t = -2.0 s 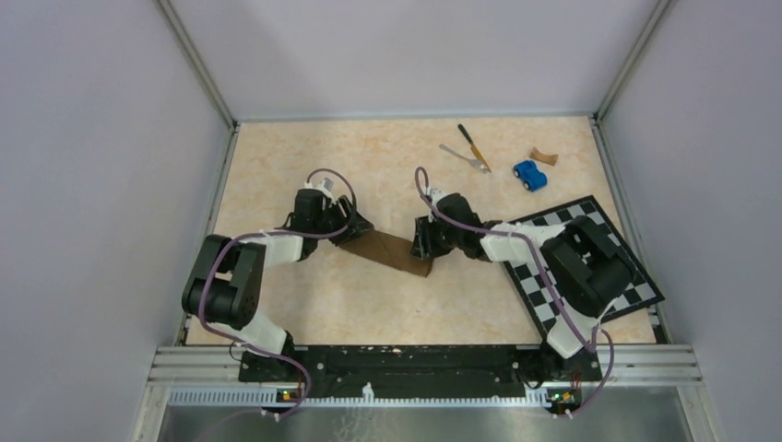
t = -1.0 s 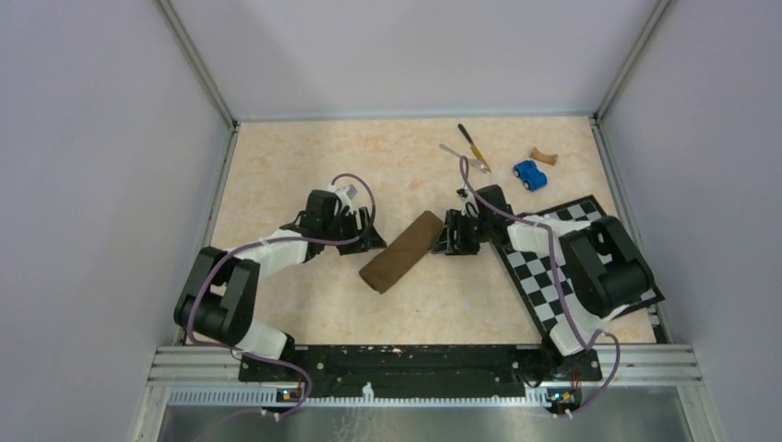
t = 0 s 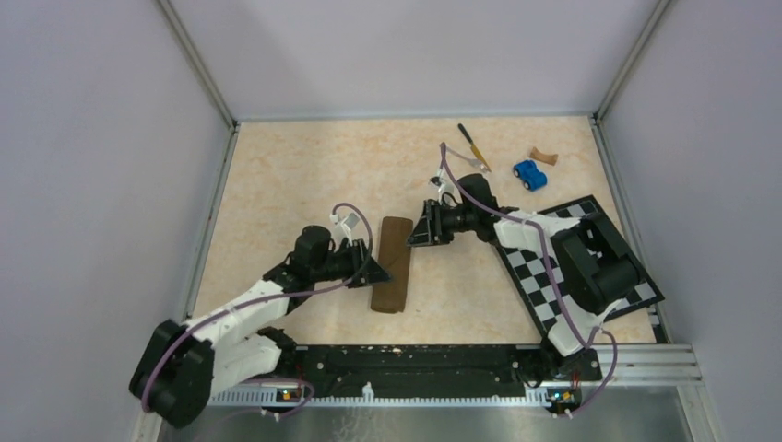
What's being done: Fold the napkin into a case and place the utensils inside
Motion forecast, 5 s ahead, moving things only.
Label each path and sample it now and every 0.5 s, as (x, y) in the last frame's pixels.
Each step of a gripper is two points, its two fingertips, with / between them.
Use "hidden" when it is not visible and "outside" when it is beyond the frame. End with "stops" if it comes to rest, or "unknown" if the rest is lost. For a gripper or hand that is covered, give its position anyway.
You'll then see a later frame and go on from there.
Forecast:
brown napkin: (392, 265) (391, 266) (391, 265) (390, 269) (390, 271) (386, 270) (380, 272) (376, 282) stops
robot's left gripper: (389, 278)/(392, 277) (384, 313)/(388, 312) (392, 293)/(398, 291) (383, 309)/(392, 307) (374, 281)/(387, 281) (374, 290)/(387, 287) (373, 284)/(386, 281) (370, 280)/(385, 277) (364, 261)/(382, 262) (364, 258)/(385, 259) (373, 257)/(393, 258)
robot's right gripper: (405, 244)/(412, 245) (389, 264)/(393, 267) (385, 249)/(389, 251) (382, 266)/(386, 268) (381, 236)/(387, 237) (375, 236)/(380, 238) (366, 237)/(371, 239) (356, 243)/(360, 245) (392, 142)/(403, 140) (450, 150)/(467, 143) (460, 170)/(475, 162)

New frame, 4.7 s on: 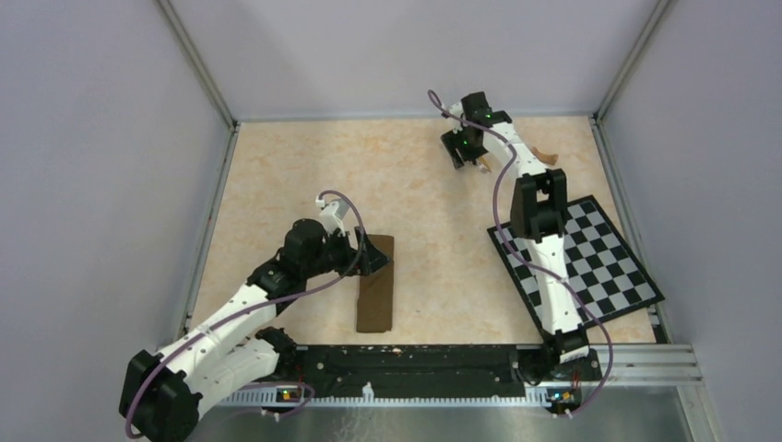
silver fork: (464, 158) (462, 167) (452, 203) (421, 256) (413, 289) (414, 298) (415, 296) (411, 287) (405, 264) (400, 256) (395, 251)
robot's left gripper: (369, 258)/(390, 259) (373, 256)/(393, 258) (362, 245)/(385, 247) (379, 241)/(397, 255) (395, 268)/(397, 296) (396, 288)/(395, 299) (398, 294)/(398, 296) (396, 291)/(396, 291) (396, 274)/(396, 274) (392, 259)/(392, 259) (393, 252)/(393, 252)
robot's right gripper: (457, 168)/(472, 159) (462, 171)/(469, 167) (453, 207)/(453, 207) (415, 251)/(415, 251) (406, 289)/(406, 289) (405, 297)/(405, 297) (406, 299)/(406, 299) (403, 284)/(403, 284) (424, 243)/(427, 244) (431, 227)/(434, 227) (417, 227)/(418, 227)

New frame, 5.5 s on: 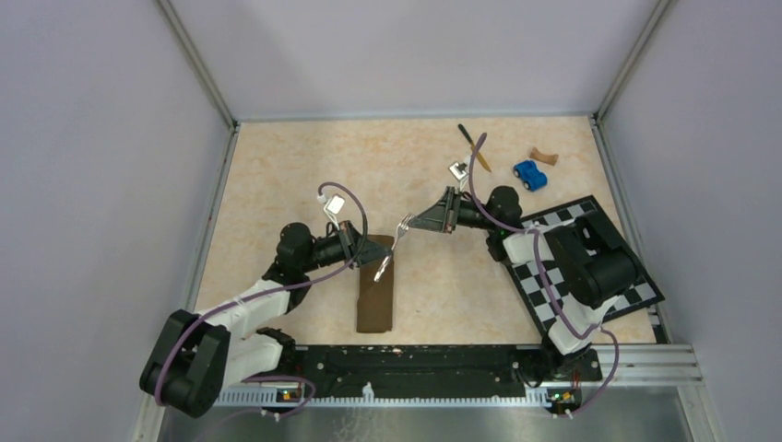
silver fork: (392, 249) (385, 238) (383, 239) (385, 247) (383, 258) (381, 270) stops
robot's left gripper: (392, 250)/(392, 250) (379, 255)/(387, 252) (371, 297)/(374, 296) (379, 320)/(379, 319) (380, 316)/(380, 316) (380, 318)/(386, 316) (382, 329)/(385, 328) (382, 326)/(387, 324) (385, 315)/(393, 315) (388, 302)/(397, 305) (389, 301)/(398, 304)
robot's right gripper: (408, 221)/(408, 222) (399, 216)/(399, 216) (390, 213)/(390, 213) (391, 221)/(391, 221) (385, 234)/(385, 234) (384, 244)/(384, 244) (386, 253)/(386, 253) (385, 257)/(386, 256) (407, 195)/(422, 190) (451, 154)/(475, 146) (456, 151)/(477, 144)

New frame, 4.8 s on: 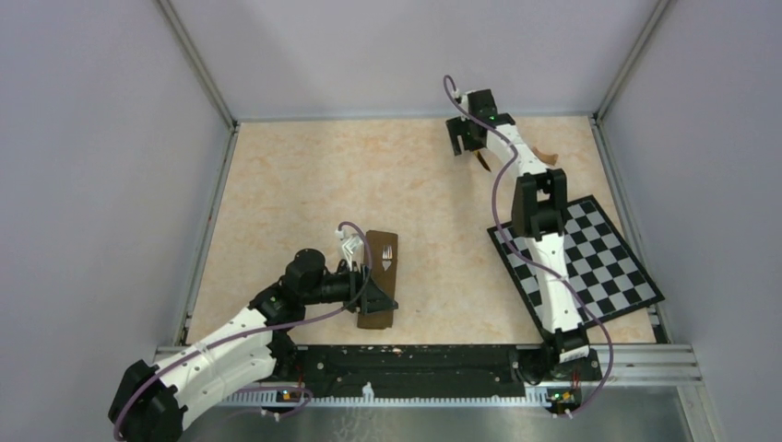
gold knife with dark handle: (474, 148) (468, 156) (449, 191) (430, 228) (414, 246) (400, 254) (394, 258) (391, 239) (377, 222) (374, 222) (373, 218)
robot's left gripper: (389, 301)/(398, 304) (389, 302)/(398, 304) (367, 280)/(383, 274) (350, 256)/(363, 243) (368, 237)/(378, 231) (390, 264)/(393, 261) (392, 265)/(392, 265) (376, 252)/(377, 252) (366, 241)/(366, 241) stops
robot's right gripper: (457, 152)/(480, 145) (459, 148)/(463, 147) (441, 192)/(441, 192) (428, 229)/(428, 229) (408, 246)/(408, 246) (404, 256)/(404, 256) (402, 264)/(399, 244) (384, 210)/(405, 200) (388, 196)/(404, 205) (385, 201)/(393, 208) (381, 205)/(381, 205)

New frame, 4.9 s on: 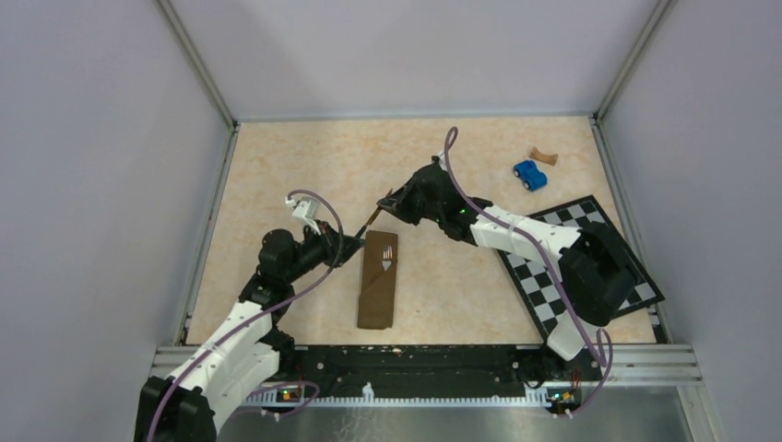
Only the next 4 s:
gold knife with dark handle: (373, 217) (373, 222) (379, 239) (377, 254) (373, 264) (372, 274) stops
robot's left gripper: (362, 240)/(363, 240) (344, 284)/(359, 274) (353, 315)/(363, 308) (361, 324)/(364, 322) (364, 323)/(366, 322) (364, 323)/(365, 322) (362, 321)/(364, 320) (357, 320)/(365, 314) (338, 232)/(358, 235)
robot's right gripper: (381, 205)/(382, 205) (383, 200)/(384, 201) (386, 215)/(386, 215) (380, 228)/(380, 228) (376, 239)/(377, 239) (370, 255)/(371, 255) (374, 260)/(374, 260) (369, 258)/(383, 257) (400, 175)/(435, 164)

